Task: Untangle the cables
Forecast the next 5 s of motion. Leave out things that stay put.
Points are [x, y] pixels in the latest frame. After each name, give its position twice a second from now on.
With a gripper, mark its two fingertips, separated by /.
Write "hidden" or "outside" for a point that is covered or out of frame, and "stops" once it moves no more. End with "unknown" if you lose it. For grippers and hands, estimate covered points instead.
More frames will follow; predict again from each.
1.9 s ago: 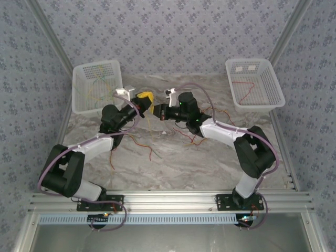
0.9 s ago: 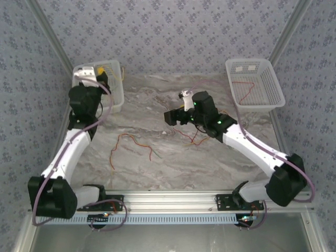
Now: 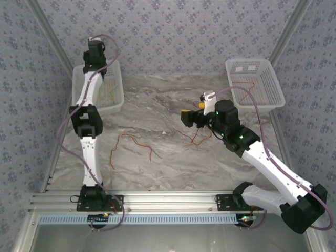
white plastic basket: [98, 88] [98, 88] [98, 88] [98, 88] [91, 87] stops
green and yellow cable: [107, 87] [107, 87] [107, 87] [107, 87] [101, 86] stops
green and yellow cable: [216, 122] [216, 122] [216, 122] [216, 122] [216, 122] [216, 122] [216, 122] [216, 122] [216, 122] [211, 122] [202, 117]
red cable: [212, 120] [212, 120] [212, 120] [212, 120] [212, 120] [212, 120] [212, 120] [212, 120] [212, 120] [205, 120] [195, 114]
robot's left gripper: [89, 55]/[92, 55] [95, 57]/[109, 58] [103, 99]/[111, 97] [134, 99]/[134, 99] [121, 103]/[122, 103] [152, 93]/[163, 96] [158, 111]/[168, 115] [148, 109]/[163, 114] [142, 110]/[159, 114] [144, 111]/[160, 115] [139, 108]/[155, 112]
robot's right gripper: [183, 111]/[199, 106] [185, 112]/[202, 107] [188, 110]/[205, 105] [183, 109]/[199, 105] [186, 111]/[202, 108] [226, 121]/[241, 128] [224, 116]/[237, 120] [217, 116]/[217, 116] [198, 120]/[212, 119] [203, 132]/[204, 132] [194, 112]/[194, 112]

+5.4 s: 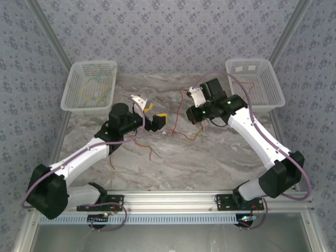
green and yellow cable: [193, 111] [187, 109] [187, 101] [190, 95] [207, 97] [221, 99] [208, 98] [188, 94] [176, 92] [170, 89] [162, 92]
red cable: [186, 108] [182, 103] [162, 102] [137, 95] [120, 97] [115, 100] [142, 106] [162, 118] [164, 125] stops
red cable: [190, 124] [186, 122] [185, 122] [185, 121] [185, 121] [190, 119] [193, 118] [191, 117] [188, 115] stops
green and yellow cable: [193, 128] [188, 126] [188, 125] [188, 125] [188, 125] [195, 124] [199, 123] [194, 121] [190, 120] stops
robot's left gripper: [153, 106]/[166, 115] [175, 113]/[178, 115] [152, 101]/[152, 101] [116, 96]/[117, 96] [102, 100]/[103, 100] [90, 105]/[91, 104] [137, 94]/[137, 94] [148, 105]/[159, 107] [146, 102]/[162, 114] [163, 102]/[164, 103] [154, 87]/[155, 87]
robot's right gripper: [188, 115]/[189, 115] [183, 115]/[184, 115] [216, 99]/[217, 99] [251, 101]/[251, 101] [267, 105]/[268, 105] [281, 109]/[282, 109] [238, 87]/[238, 87] [212, 73]/[213, 73] [197, 75]/[197, 75] [197, 76]/[197, 76] [178, 108]/[179, 108]

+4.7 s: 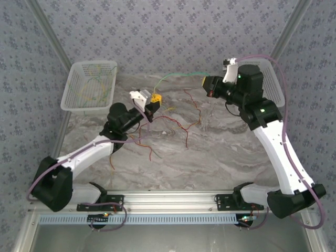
green and yellow cable: [169, 87] [158, 95] [145, 99] [138, 93] [137, 91] [125, 83] [109, 85] [93, 87] [86, 90] [83, 94] [83, 94]
robot's left gripper: [160, 96]/[161, 97] [153, 86]/[153, 86] [148, 90]/[148, 90] [135, 90]/[135, 90] [138, 93]/[138, 93] [114, 81]/[114, 81] [89, 56]/[90, 56] [91, 62]/[92, 62] [100, 84]/[100, 84] [101, 87]/[101, 87] [96, 79]/[107, 74]
robot's right gripper: [204, 80]/[204, 80] [157, 120]/[157, 120] [130, 132]/[130, 132] [135, 123]/[136, 123] [135, 119]/[135, 119] [138, 128]/[147, 123] [156, 115]/[168, 107] [168, 119]/[181, 111] [171, 121]/[183, 112] [171, 119]/[184, 111] [198, 101]/[211, 103]

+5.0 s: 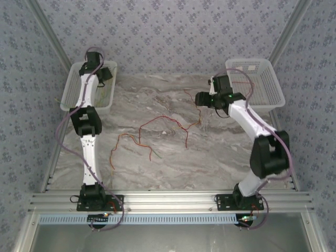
red cable: [164, 125] [164, 125] [164, 125] [164, 125] [157, 126] [151, 104] [202, 75] [244, 71] [242, 89] [245, 90] [247, 89]
robot's left gripper: [97, 81]/[107, 76] [84, 59]/[103, 52] [103, 110]/[122, 105] [98, 123]/[117, 117] [101, 125]/[118, 119] [102, 125]/[119, 119] [113, 117]/[130, 115] [144, 114]/[159, 123] [144, 113]/[159, 122] [145, 114]/[160, 123] [142, 113]/[159, 121]
robot's right gripper: [197, 100]/[210, 101] [185, 114]/[194, 113] [160, 120]/[168, 111] [155, 121]/[157, 113] [155, 119]/[155, 119] [153, 97]/[153, 97] [215, 59]/[215, 59] [259, 56]/[259, 56] [250, 94]/[250, 94] [251, 96]/[253, 96] [251, 73]/[266, 74]

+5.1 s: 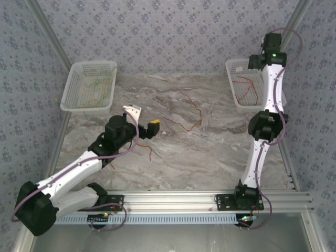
red cable: [188, 115] [188, 115] [188, 115] [183, 116] [178, 117] [173, 118] [175, 119] [177, 115] [165, 113] [148, 113] [167, 118]
green and yellow cable: [190, 120] [190, 120] [190, 120] [184, 123] [179, 125] [173, 128] [174, 129] [170, 124] [158, 118] [143, 113] [160, 112]
robot's left gripper: [141, 113]/[158, 120] [143, 114]/[159, 119] [146, 117]/[160, 120] [146, 116]/[160, 120] [142, 111]/[157, 115] [161, 116]/[172, 130] [167, 115]/[176, 127] [167, 114]/[167, 115] [159, 119]/[160, 120] [130, 109]/[130, 110] [141, 104]/[141, 105]
robot's right gripper: [254, 64]/[271, 66] [201, 93]/[214, 92] [188, 105]/[200, 103] [190, 100]/[191, 100] [183, 103]/[184, 103] [174, 104]/[175, 104] [174, 105]/[175, 105] [183, 103]/[183, 103] [204, 106]/[204, 106] [225, 104]/[226, 104] [189, 114]/[192, 114]

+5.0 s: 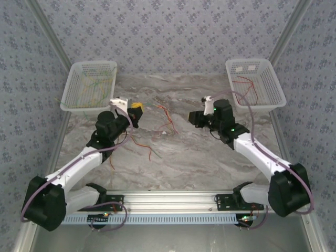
red cable: [167, 118] [170, 112] [174, 111] [179, 110] [192, 102] [220, 84] [247, 66] [250, 85] [249, 88] stops
green and yellow cable: [160, 112] [163, 109] [164, 108] [165, 108] [164, 110] [161, 115] [159, 121] [159, 119] [157, 117] [148, 104] [127, 83]
robot's left gripper: [141, 104]/[142, 104] [146, 101]/[147, 101] [153, 100]/[154, 100] [155, 101]/[155, 101] [125, 104]/[126, 104] [108, 104]/[108, 104] [129, 102]/[129, 102] [134, 100]/[135, 100] [132, 97]/[132, 97] [121, 86]/[122, 86] [92, 59]/[93, 59]
robot's right gripper: [188, 114]/[191, 114] [162, 127]/[171, 126] [161, 121]/[173, 121] [172, 114]/[176, 114] [180, 122]/[181, 122] [212, 115]/[212, 115] [233, 88]/[234, 88] [252, 95]/[253, 95] [243, 95]/[257, 99] [244, 89]/[264, 94] [221, 90]/[242, 94]

